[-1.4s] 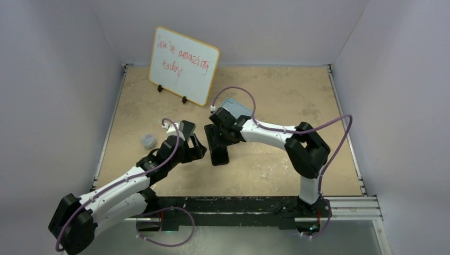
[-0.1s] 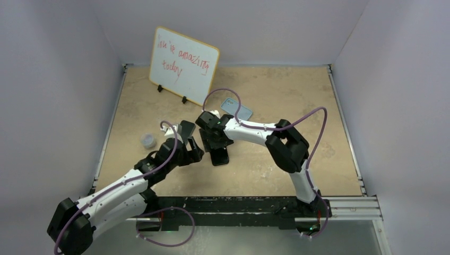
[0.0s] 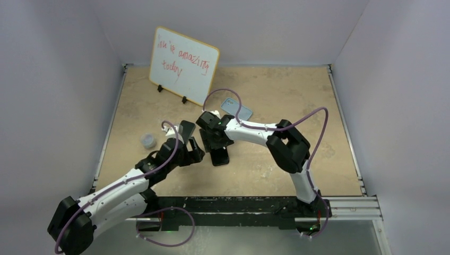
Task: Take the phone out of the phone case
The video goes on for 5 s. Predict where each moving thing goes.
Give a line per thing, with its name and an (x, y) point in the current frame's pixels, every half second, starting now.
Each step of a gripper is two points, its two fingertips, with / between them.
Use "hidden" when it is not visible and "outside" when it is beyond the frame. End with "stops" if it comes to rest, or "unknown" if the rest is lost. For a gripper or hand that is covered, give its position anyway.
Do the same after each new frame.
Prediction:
robot's left gripper: (187, 155)/(203, 152) (198, 159)/(212, 156) (206, 159)/(216, 156) (213, 156)/(214, 155) (213, 158)/(214, 157) (213, 156)/(215, 155) (214, 149)/(215, 148) (213, 149)/(213, 148) (214, 149)/(214, 148) (216, 150)/(217, 149) (218, 150)/(219, 148)
robot's right gripper: (211, 150)/(225, 145) (212, 150)/(226, 146) (208, 149)/(222, 146) (210, 149)/(224, 148) (214, 142)/(228, 142) (224, 149)/(235, 150) (226, 156)/(231, 153) (225, 158)/(227, 155) (226, 154)/(229, 153) (223, 144)/(224, 144) (222, 143)/(222, 144)

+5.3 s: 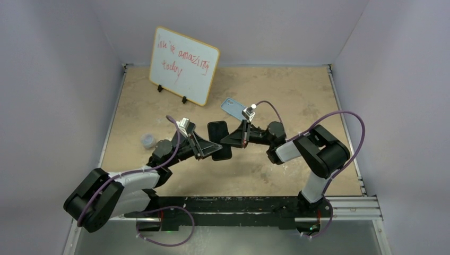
black phone in black case: (219, 141) (219, 140) (219, 139) (218, 137) (218, 136) (219, 135) (220, 134) (222, 133) (224, 131) stops
robot's left gripper: (221, 148)/(222, 146) (220, 150)/(221, 150) (221, 153)/(221, 154) (220, 154)/(221, 155) (219, 153)/(219, 155) (221, 157)/(222, 161) (216, 151)/(219, 156) (214, 147)/(220, 158) (215, 149)/(218, 153) (216, 152)/(220, 152) (219, 147)/(221, 148)
robot's right gripper: (220, 141)/(220, 141) (222, 137)/(222, 138) (222, 136)/(222, 136) (222, 136)/(222, 136) (220, 135)/(220, 135) (221, 140)/(221, 140) (221, 136)/(221, 136) (222, 134)/(222, 135) (223, 135)/(223, 136) (226, 130)/(226, 130) (226, 130)/(227, 130)

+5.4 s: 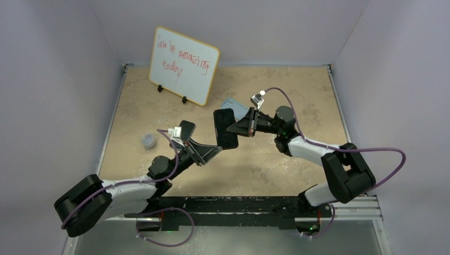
robot's left gripper: (221, 146)/(222, 147) (222, 146)/(222, 147) (226, 150)/(227, 152) (223, 144)/(227, 153) (215, 131)/(220, 135) (220, 133)/(223, 135) (223, 134)/(224, 134) (218, 131)/(218, 131) (221, 132)/(221, 132) stops
robot's right gripper: (227, 129)/(227, 130) (227, 128)/(227, 129) (228, 131)/(228, 131) (228, 128)/(228, 128) (227, 132)/(227, 132) (226, 133)/(226, 133) (225, 133)/(225, 133) (228, 141)/(230, 140) (232, 147)/(233, 144) (233, 148)/(233, 146) (231, 151)/(231, 149)

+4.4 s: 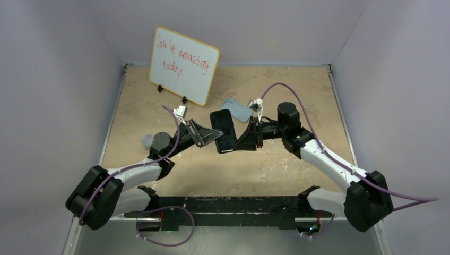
black phone in black case: (224, 131) (222, 130) (221, 129) (219, 128) (218, 128) (217, 127) (215, 127) stops
robot's left gripper: (222, 132)/(223, 131) (223, 131)/(223, 131) (224, 132)/(224, 131) (220, 134)/(220, 133) (217, 126)/(217, 125) (215, 125)/(215, 124) (214, 125)/(214, 123) (213, 126)/(212, 125) stops
robot's right gripper: (233, 148)/(233, 146) (231, 150)/(232, 149) (225, 156)/(225, 156) (226, 156)/(228, 150) (221, 154)/(224, 150) (219, 148)/(220, 145) (219, 148)/(219, 148) (218, 151)/(219, 147) (216, 146)/(217, 144) (217, 148)/(217, 147) (216, 151)/(216, 150)

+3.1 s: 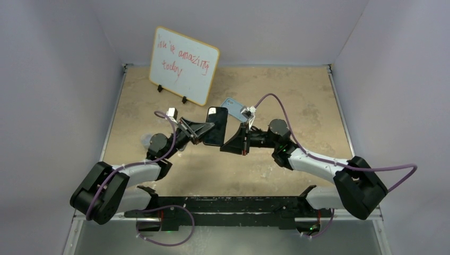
robot's right gripper: (220, 148)/(220, 148) (218, 151)/(219, 146) (216, 146)/(217, 144) (217, 149)/(217, 148) (215, 152)/(215, 151) (215, 154)/(215, 150) (213, 149)/(213, 143) (210, 151)/(210, 146) stops

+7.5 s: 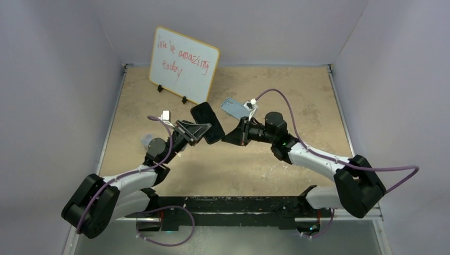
black phone in black case: (207, 123) (208, 135) (209, 141) (207, 137) (206, 133) (205, 132) (205, 132) (205, 130) (206, 129) stops
robot's left gripper: (212, 127)/(212, 126) (213, 135)/(213, 134) (215, 143)/(215, 142) (213, 136)/(213, 134) (212, 134)/(211, 133) (211, 133)/(211, 132) (211, 132)/(210, 131) (210, 132)/(210, 130) (214, 130)/(213, 129) stops
robot's right gripper: (222, 137)/(223, 137) (226, 132)/(232, 131) (227, 141)/(234, 136) (222, 153)/(227, 149) (216, 145)/(218, 143) (213, 147)/(215, 145) (214, 147)/(214, 147) (213, 147)/(213, 146) (217, 145)/(217, 145) stops

